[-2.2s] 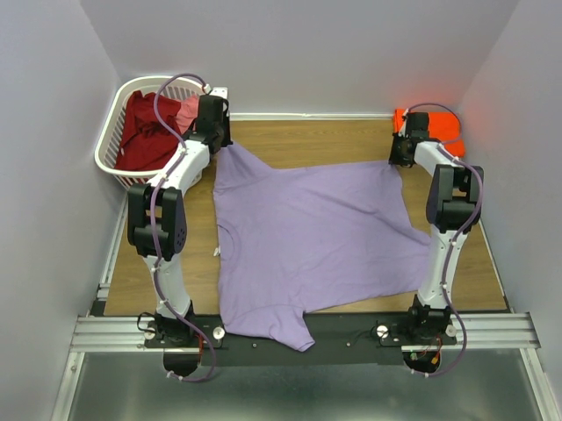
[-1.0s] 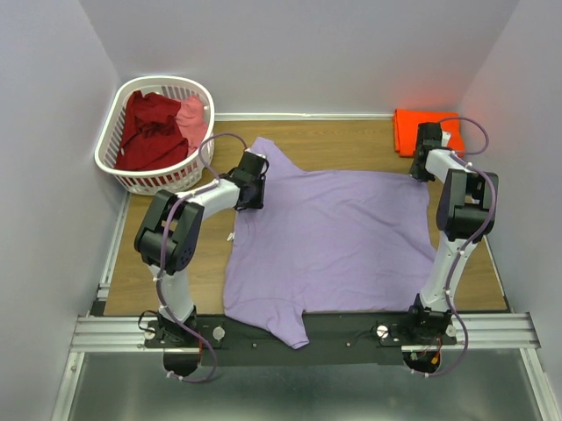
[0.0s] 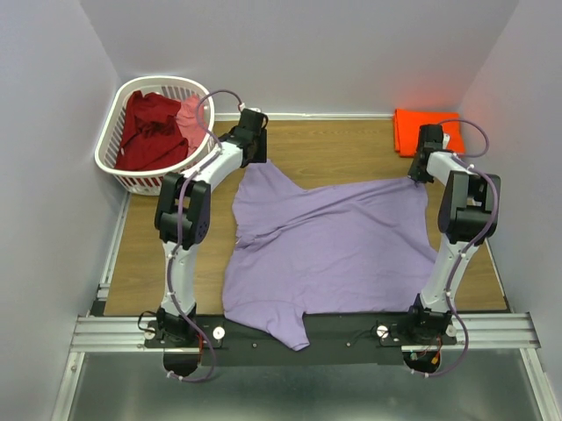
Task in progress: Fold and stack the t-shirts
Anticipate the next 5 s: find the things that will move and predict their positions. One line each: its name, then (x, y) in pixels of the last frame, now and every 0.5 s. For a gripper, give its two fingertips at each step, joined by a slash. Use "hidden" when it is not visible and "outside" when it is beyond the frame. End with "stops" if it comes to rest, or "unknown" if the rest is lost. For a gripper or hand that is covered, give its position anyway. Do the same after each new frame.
purple t-shirt: (323, 249) (323, 249) (323, 249) (323, 249) (323, 249) (319, 237) (305, 127) (321, 135) (321, 189) (321, 243) (321, 230)
robot's left gripper: (242, 157)/(258, 158) (242, 160)/(253, 160) (244, 165)/(254, 166) (246, 165)/(255, 166) (251, 166)/(251, 166) (235, 144)/(235, 144) (173, 30)/(173, 30) (108, 70)/(108, 70) (144, 41)/(144, 41) (242, 140)/(242, 140) (249, 116)/(249, 116)
robot's right gripper: (417, 181)/(417, 181) (416, 180)/(416, 180) (414, 180)/(414, 180) (414, 180)/(414, 180) (413, 180)/(413, 180) (417, 167)/(417, 167) (465, 86)/(465, 86) (536, 96)/(536, 96) (510, 110)/(510, 110) (425, 177)/(425, 177) (422, 168)/(422, 168)

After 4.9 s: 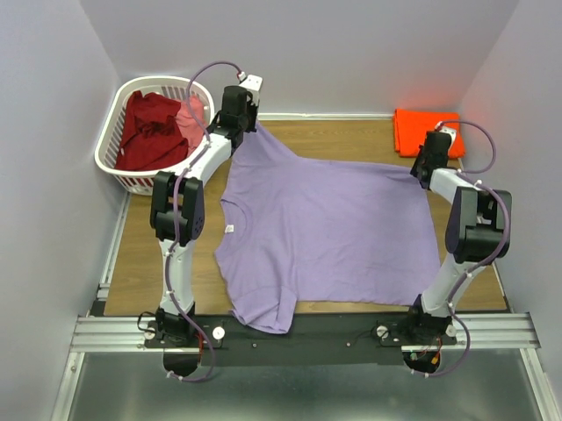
purple t-shirt: (321, 230) (321, 228) (321, 232) (322, 239) (323, 244) stops
robot's left gripper: (248, 117)/(248, 117) (248, 126)/(248, 126) (240, 135)/(240, 135) (235, 159)/(235, 159) (233, 189)/(233, 189) (234, 204)/(234, 204) (234, 200)/(235, 200) (225, 196)/(242, 195) (227, 207)/(244, 206) (233, 211)/(246, 211) (236, 217)/(244, 217)
robot's right gripper: (421, 170)/(421, 170) (422, 164)/(422, 164) (430, 172)/(430, 172) (433, 187)/(433, 187) (433, 194)/(433, 194) (431, 200)/(431, 200) (433, 201)/(437, 203) (422, 194)/(429, 199) (421, 195)/(430, 204) (425, 201)/(431, 210) (428, 208)/(432, 217)

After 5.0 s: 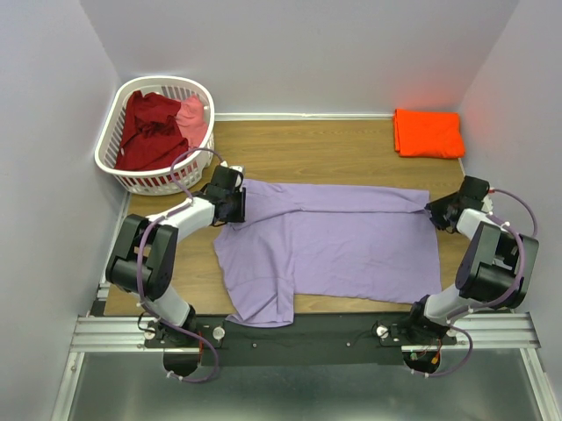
purple t-shirt: (323, 245) (323, 245) (323, 245) (323, 245) (323, 245) (323, 245) (327, 242) (342, 240) stops
robot's left gripper: (236, 217)/(244, 217) (236, 218)/(244, 218) (235, 218)/(241, 218) (236, 218)/(238, 218) (235, 218)/(244, 218) (238, 202)/(249, 203) (239, 215)/(247, 216) (246, 227)/(257, 228) (235, 197)/(253, 197) (231, 205)/(250, 207) (228, 207)/(247, 210)
robot's right gripper: (427, 208)/(431, 217) (423, 207)/(425, 216) (429, 211)/(429, 212) (435, 209)/(435, 209) (432, 214)/(433, 216) (428, 195)/(430, 198) (424, 192)/(425, 194) (434, 182)/(437, 185) (367, 162)/(374, 165) (301, 188)/(307, 188) (293, 195)/(297, 195)

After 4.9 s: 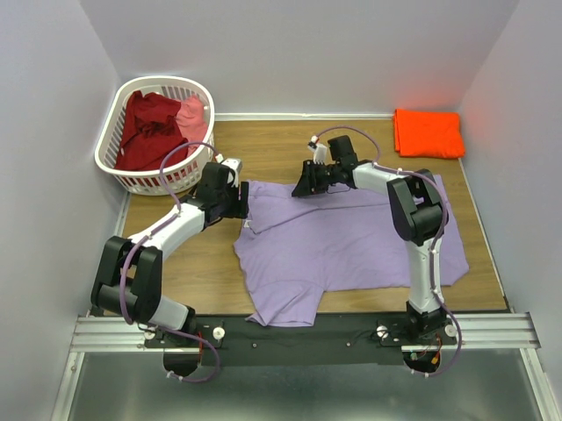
robot's left gripper: (229, 208)/(248, 210) (228, 207)/(247, 210) (228, 207)/(247, 210) (228, 207)/(247, 210) (228, 207)/(247, 210) (228, 208)/(247, 210) (228, 208)/(247, 210) (234, 200)/(251, 200) (254, 233)/(270, 231) (262, 240)/(275, 238) (263, 241)/(275, 239)
robot's right gripper: (293, 195)/(297, 195) (295, 194)/(299, 194) (295, 196)/(295, 196) (298, 208)/(298, 208) (307, 227)/(307, 227) (315, 223)/(315, 223) (318, 222)/(319, 222) (317, 215)/(325, 214) (320, 221)/(329, 223) (317, 224)/(324, 227) (316, 227)/(319, 229)

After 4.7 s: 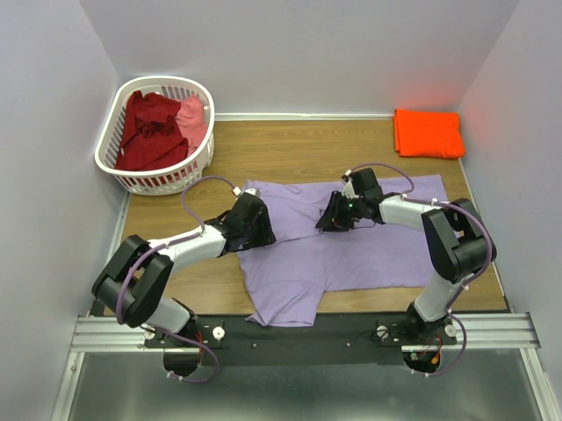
purple t-shirt: (342, 240) (342, 240) (342, 240) (342, 240) (342, 240) (342, 240) (342, 240) (342, 240) (352, 233) stops
robot's left gripper: (262, 241)/(275, 239) (268, 243)/(273, 242) (271, 237)/(271, 237) (275, 238)/(275, 238) (275, 249)/(275, 249) (252, 233)/(264, 228) (237, 190)/(242, 188) (243, 188)/(244, 188) (239, 168)/(240, 168) (255, 169)/(262, 168) (259, 191)/(262, 190)
robot's right gripper: (316, 226)/(322, 229) (316, 228)/(319, 229) (318, 227)/(318, 227) (321, 228)/(321, 228) (323, 232)/(323, 232) (326, 221)/(336, 224) (398, 182)/(403, 188) (428, 185)/(431, 190) (434, 174)/(436, 179) (431, 170)/(435, 177) (428, 172)/(432, 179)

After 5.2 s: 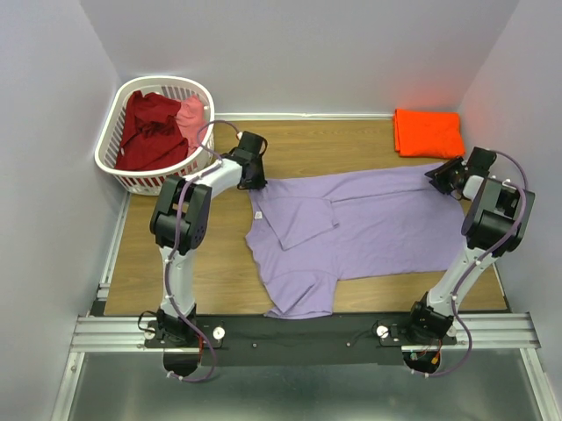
purple t-shirt: (352, 231) (342, 220) (336, 214) stops
robot's left gripper: (258, 186)/(261, 186) (246, 161)/(252, 160) (226, 156)/(241, 154) (218, 234)/(234, 231) (229, 243)/(246, 241) (235, 245)/(245, 243) (238, 248)/(243, 247) stops
robot's right gripper: (426, 175)/(430, 181) (419, 168)/(422, 174) (424, 159)/(434, 168) (417, 199)/(431, 210) (396, 203)/(411, 212) (394, 206)/(410, 214) (393, 205)/(408, 213) (395, 209)/(413, 219) (434, 230)/(447, 246) (441, 248)/(447, 260) (440, 246)/(446, 258)

